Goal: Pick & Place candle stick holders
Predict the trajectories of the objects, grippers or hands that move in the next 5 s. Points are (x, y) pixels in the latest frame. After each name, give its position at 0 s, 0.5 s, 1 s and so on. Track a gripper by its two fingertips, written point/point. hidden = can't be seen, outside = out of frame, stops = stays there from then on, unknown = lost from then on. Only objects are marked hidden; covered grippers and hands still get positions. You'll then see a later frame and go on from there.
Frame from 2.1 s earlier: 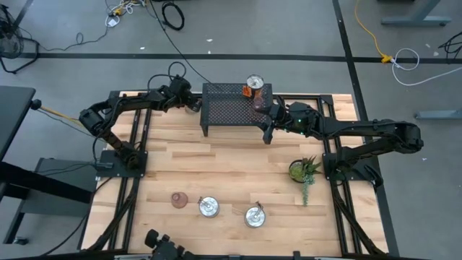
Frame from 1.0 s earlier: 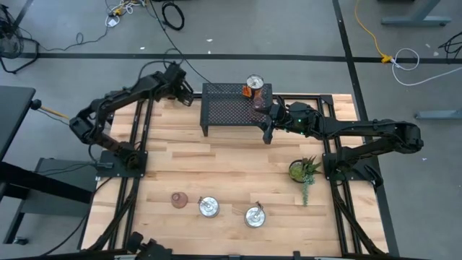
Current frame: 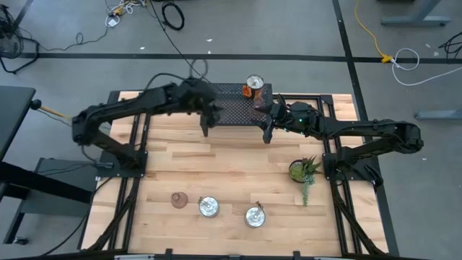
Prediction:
green glass candlestick holder: (216, 110) (229, 110) (237, 109) stops
robot's left gripper: (218, 101)/(222, 108) (238, 104)/(242, 110) (239, 103)/(244, 110) (239, 99)/(244, 106) (240, 96)/(245, 103) (226, 104)/(231, 112) (232, 105)/(236, 112) (234, 102)/(238, 109) (222, 104)/(226, 112) (211, 119)/(215, 128) (201, 154)/(203, 164)
robot's right gripper: (250, 119)/(254, 109) (250, 119)/(254, 109) (250, 119)/(254, 109) (250, 119)/(254, 109) (250, 119)/(254, 109) (250, 119)/(254, 109) (250, 119)/(254, 109) (250, 119)/(254, 109) (251, 132)/(254, 121) (261, 175)/(261, 164) (262, 208)/(265, 200)

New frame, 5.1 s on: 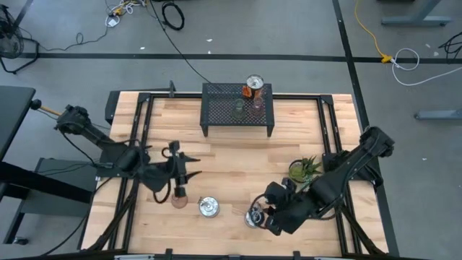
dark jar with silver lid: (255, 216) (255, 216) (254, 216) (254, 216) (254, 217) (256, 223) (260, 215) (249, 174) (235, 125) (232, 93) (232, 82)
robot's right gripper: (263, 211)/(266, 203) (270, 213)/(274, 207) (267, 220)/(271, 215) (263, 217)/(267, 211) (261, 218)/(264, 213) (264, 217)/(264, 217) (266, 207)/(266, 207) (259, 170)/(259, 170) (247, 116)/(247, 116) (244, 82)/(244, 82) (242, 75)/(242, 75)

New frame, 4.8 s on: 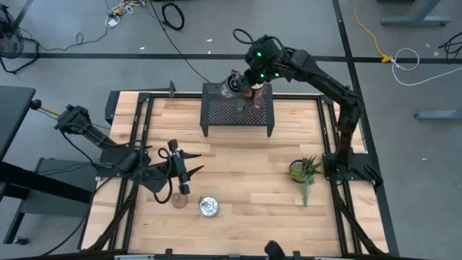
dark jar with silver lid: (230, 86) (235, 77) (236, 81) (236, 84) (236, 85) (236, 87) stops
robot's left gripper: (201, 156)/(204, 165) (201, 153)/(204, 163) (203, 149)/(206, 158) (203, 149)/(206, 159) (204, 150)/(207, 159) (204, 150)/(207, 160) (204, 150)/(207, 160) (204, 150)/(207, 160) (204, 151)/(207, 161) (205, 158)/(207, 168) (202, 169)/(203, 180)
robot's right gripper: (243, 79)/(243, 79) (246, 71)/(246, 71) (246, 75)/(246, 75) (245, 77)/(245, 77) (245, 78)/(245, 78) (244, 79)/(244, 79) (243, 78)/(244, 78) (242, 77)/(244, 76) (241, 86)/(242, 85) (240, 137)/(240, 137) (239, 183)/(239, 182)

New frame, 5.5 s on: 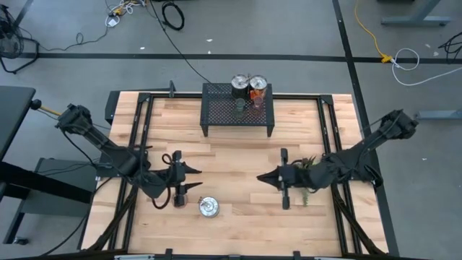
robot's left gripper: (201, 173)/(202, 183) (202, 188)/(201, 198) (201, 196)/(200, 205) (197, 205)/(196, 214) (194, 210)/(193, 219) (194, 210)/(191, 220) (179, 196)/(177, 213) (176, 188)/(176, 207) (175, 189)/(174, 207) (177, 192)/(177, 210) (180, 192)/(181, 206)
robot's right gripper: (256, 179)/(256, 178) (268, 162)/(268, 162) (270, 153)/(270, 153) stops

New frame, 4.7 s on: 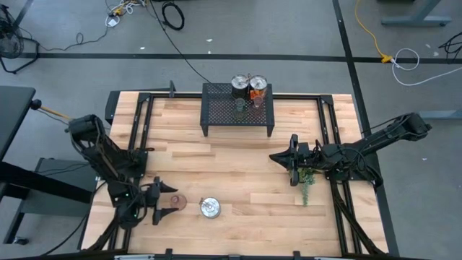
pink glass candlestick holder: (178, 201) (178, 200) (179, 194) (186, 177) (195, 149) (206, 130) (217, 117) (218, 113) (220, 110) stops
robot's left gripper: (178, 192)/(179, 209) (181, 194)/(182, 203) (182, 190)/(183, 196) (189, 174)/(191, 180) (196, 141)/(199, 147) (202, 119)/(204, 124) (220, 111)/(223, 116) (221, 103)/(224, 107) stops

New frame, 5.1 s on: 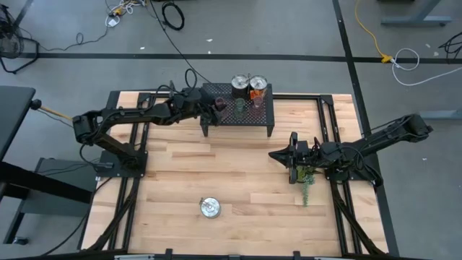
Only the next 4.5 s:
robot's left gripper: (222, 100)/(226, 105) (222, 100)/(227, 105) (221, 98)/(227, 105) (222, 97)/(228, 104) (221, 94)/(228, 101) (212, 103)/(217, 112) (206, 162)/(204, 174) (192, 188)/(190, 202) (184, 191)/(183, 203) (185, 192)/(182, 208)

